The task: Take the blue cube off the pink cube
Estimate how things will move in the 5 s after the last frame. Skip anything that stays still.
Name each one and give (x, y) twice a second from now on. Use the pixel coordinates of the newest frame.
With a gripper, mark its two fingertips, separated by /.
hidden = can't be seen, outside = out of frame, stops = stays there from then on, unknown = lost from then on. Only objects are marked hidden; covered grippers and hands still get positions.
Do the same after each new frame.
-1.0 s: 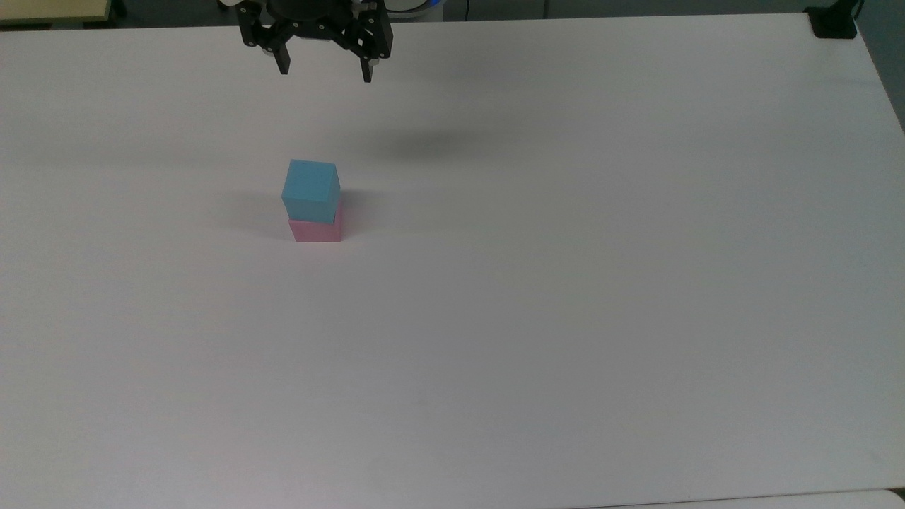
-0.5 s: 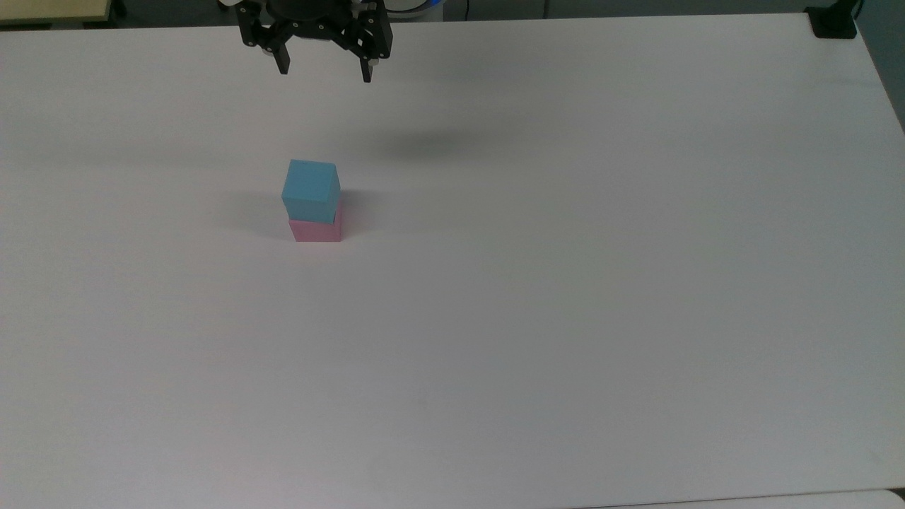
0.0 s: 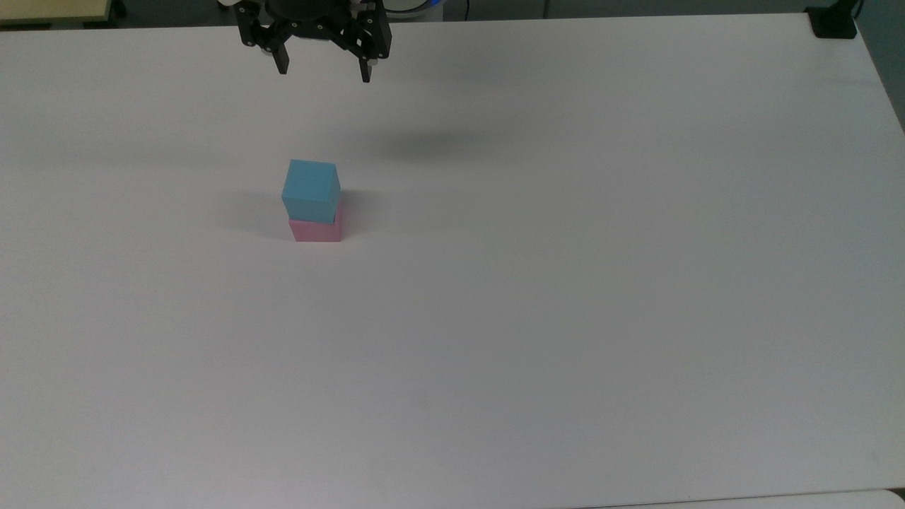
blue cube: (311, 191) (311, 191) (311, 191) (311, 191) (311, 191) (311, 191) (310, 193) (286, 201) (215, 242) (167, 298) (154, 317)
gripper: (287, 69)/(362, 77) (287, 72)/(362, 80) (280, 125)/(353, 135) (273, 169)/(342, 181) (273, 179)/(339, 190) (281, 186)/(336, 195) (289, 189)/(328, 196) (270, 190)/(311, 198) (200, 228)/(243, 237) (140, 289)/(182, 299) (129, 307)/(180, 318)

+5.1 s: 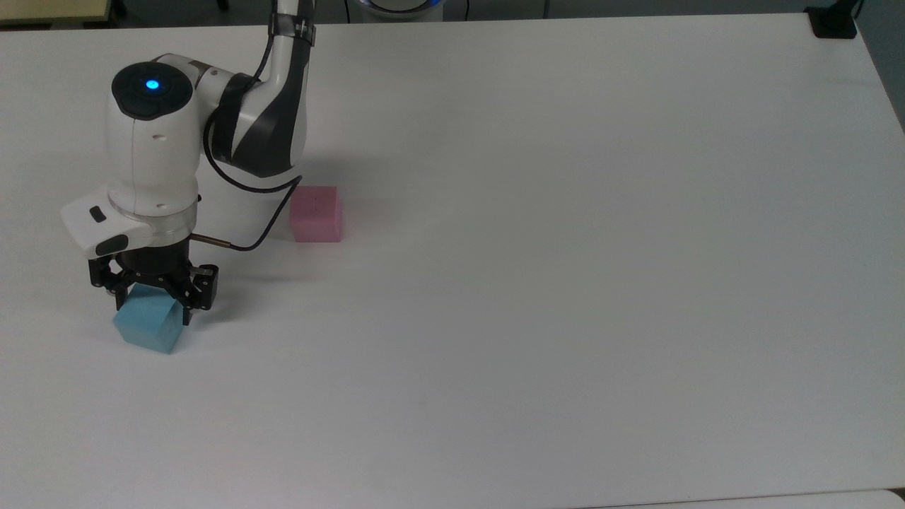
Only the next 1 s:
gripper: (127, 306)/(184, 319) (109, 307)/(180, 325) (144, 190)/(218, 216)

